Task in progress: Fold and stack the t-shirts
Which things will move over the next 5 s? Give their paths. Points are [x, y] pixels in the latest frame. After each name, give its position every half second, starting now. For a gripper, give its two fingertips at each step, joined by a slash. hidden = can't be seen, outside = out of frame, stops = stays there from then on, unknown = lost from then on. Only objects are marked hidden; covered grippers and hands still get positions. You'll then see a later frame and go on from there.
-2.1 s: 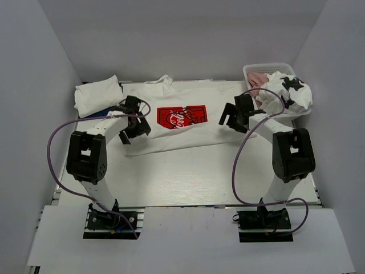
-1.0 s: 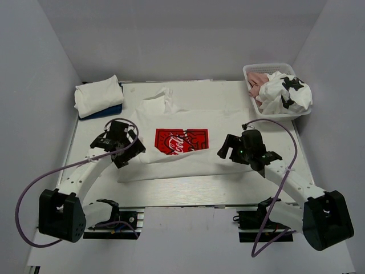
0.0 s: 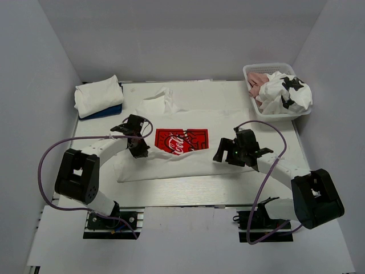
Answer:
white t-shirt with red Coca-Cola print: [184, 142] [184, 142] [184, 142] [182, 145] [182, 150] stops
robot's left gripper: [146, 155]/[146, 155] [143, 132]/[156, 128] [136, 138]/[153, 133] [130, 165]/[146, 158] [128, 159]/[145, 150] [129, 119]/[145, 123] [137, 100]/[152, 106] [140, 99]/[141, 99] [142, 105]/[142, 105] [142, 102]/[142, 102] [139, 106]/[139, 106]
robot's right gripper: [214, 158]/[228, 161] [215, 157]/[229, 160] [218, 150]/[234, 153] [219, 157]/[235, 161] [221, 156]/[237, 161] [222, 116]/[239, 122] [223, 121]/[240, 125] [225, 120]/[241, 124] [225, 108]/[240, 114] [226, 110]/[240, 114] [235, 118]/[235, 118]

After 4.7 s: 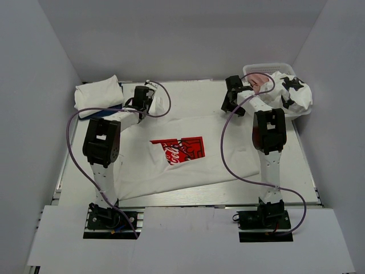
white t-shirt with red Coca-Cola print: [182, 151] [182, 151] [183, 151] [183, 151] [183, 152] [183, 153] [185, 158] [187, 164] stops
robot's left gripper: [142, 106]/[142, 106] [137, 100]/[137, 100] [133, 91]/[150, 92] [141, 96]/[156, 97] [147, 98]/[147, 98] [140, 105]/[140, 105] [138, 133]/[138, 133] [135, 152]/[135, 152] [138, 160]/[138, 160] [141, 176]/[146, 173] [137, 171]/[151, 164]
robot's right gripper: [228, 112]/[239, 116] [237, 120]/[237, 120] [238, 114]/[238, 114] [236, 117]/[236, 117] [236, 117]/[236, 117] [237, 119]/[237, 119] [243, 127]/[243, 127] [244, 134]/[244, 134] [247, 129]/[247, 129] [248, 135]/[248, 135] [247, 132]/[263, 141]

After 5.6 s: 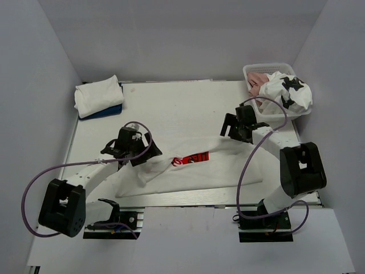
white t-shirt with red Coca-Cola print: [188, 164] [188, 164] [188, 164] [188, 164] [187, 164] [187, 164] [183, 163] [181, 162] [185, 155] [187, 146] [181, 140]
robot's left gripper: [147, 160]/[161, 153] [161, 173]/[174, 171] [161, 163]/[176, 162] [165, 181]/[182, 179] [153, 165]/[171, 162] [141, 158]/[158, 153] [137, 157]/[153, 150] [136, 153]/[153, 148] [139, 150]/[156, 145] [177, 100]/[191, 99] [185, 94]/[199, 94]
robot's right gripper: [222, 133]/[238, 137] [239, 150]/[255, 158] [231, 137]/[247, 143] [233, 139]/[248, 146] [237, 130]/[254, 135] [243, 138]/[260, 140] [255, 138]/[270, 143] [243, 133]/[259, 139] [221, 143]/[236, 147] [194, 176]/[208, 174] [181, 197]/[192, 187]

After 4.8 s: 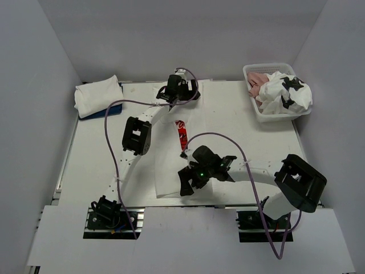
white t-shirt with red Coca-Cola print: [181, 140] [181, 140] [181, 140] [181, 140] [181, 140] [181, 140] [181, 140] [179, 132] [179, 123] [179, 119] [179, 118]
robot's left gripper: [186, 95]/[199, 94] [176, 87]/[191, 86] [154, 147]/[170, 143] [153, 200]/[168, 195] [159, 198]/[169, 194] [156, 194]/[162, 192] [160, 191]/[160, 191] [163, 176]/[163, 176] [162, 140]/[162, 140] [157, 125]/[157, 125] [161, 117]/[161, 117]
robot's right gripper: [180, 194]/[191, 186] [181, 181]/[192, 171] [198, 182]/[214, 178] [203, 195]/[218, 192] [201, 195]/[215, 192] [201, 195]/[212, 193] [209, 196]/[209, 196] [204, 172]/[204, 172] [201, 135]/[201, 135] [197, 119]/[197, 119] [199, 112]/[199, 112]

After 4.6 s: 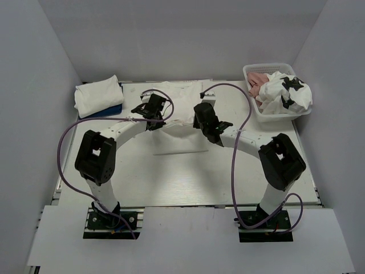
white t-shirt with red Coca-Cola print: [179, 119] [179, 117] [179, 116] [179, 116] [179, 116] [180, 121] [180, 132] [180, 131] [181, 130] stops
robot's left gripper: [158, 125]/[158, 125] [158, 118]/[164, 116] [142, 129]/[159, 123] [147, 152]/[162, 147] [157, 148]/[158, 148] [158, 150]/[159, 150] [161, 162]/[162, 162] [156, 140]/[156, 140] [152, 122]/[152, 122] [152, 115]/[153, 114] [141, 115]/[155, 108]
robot's right gripper: [197, 118]/[197, 118] [196, 111]/[201, 111] [191, 122]/[207, 121] [198, 144]/[213, 146] [200, 143]/[210, 145] [204, 150]/[204, 150] [210, 158]/[210, 158] [209, 133]/[209, 133] [206, 112]/[206, 112] [203, 108]/[203, 108] [199, 105]/[211, 109]

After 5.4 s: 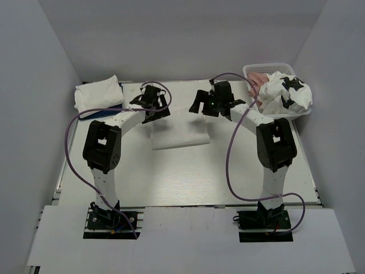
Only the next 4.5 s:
white t-shirt with red Coca-Cola print: [180, 128] [180, 127] [180, 127] [180, 127] [181, 127] [167, 125] [145, 105] [124, 91] [118, 87] [112, 76]
robot's left gripper: [150, 120]/[166, 114] [156, 122]/[171, 117] [152, 122]/[168, 118] [149, 130]/[165, 126] [161, 126]/[161, 126] [147, 121]/[147, 121] [130, 80]/[130, 80] [113, 73]/[113, 73] [109, 67]/[109, 67] [102, 54]/[102, 54]
robot's right gripper: [190, 110]/[203, 113] [188, 114]/[199, 118] [194, 118]/[207, 120] [200, 130]/[213, 131] [201, 131]/[215, 131] [204, 129]/[218, 129] [207, 128]/[222, 128] [208, 128]/[223, 128] [205, 129]/[220, 129] [205, 130]/[219, 129]

